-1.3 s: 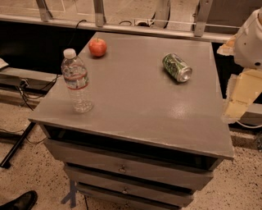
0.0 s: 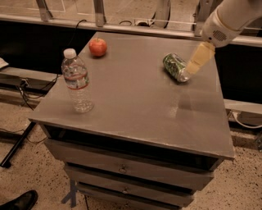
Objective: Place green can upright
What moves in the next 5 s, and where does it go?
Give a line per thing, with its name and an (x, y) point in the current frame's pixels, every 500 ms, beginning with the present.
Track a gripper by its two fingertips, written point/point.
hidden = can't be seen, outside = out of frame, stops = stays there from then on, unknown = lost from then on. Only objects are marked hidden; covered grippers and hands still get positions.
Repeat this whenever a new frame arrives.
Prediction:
green can: (177, 68) (177, 68) (177, 68) (178, 67) (180, 67) (181, 65) (180, 57) (176, 50) (178, 50) (184, 52) (192, 61)
robot gripper: (183, 77)/(201, 36) (169, 69)/(192, 39) (162, 66)/(187, 43) (159, 66)/(185, 47) (162, 67)/(185, 53) (163, 67)/(182, 55) (163, 59)/(178, 47) (159, 51)/(172, 38) (162, 50)/(174, 36) (169, 51)/(180, 37) (179, 56)/(190, 43)

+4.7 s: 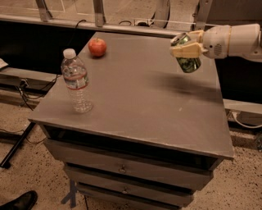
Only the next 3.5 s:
green can: (186, 53) (193, 62) (198, 67) (198, 71) (198, 72) stops
robot gripper: (172, 51)/(182, 37) (181, 57)/(192, 45) (187, 61)/(198, 50) (189, 65)/(200, 54) (189, 69)/(200, 56) (194, 75)/(206, 56) (211, 86)/(224, 50) (221, 76)/(237, 31)

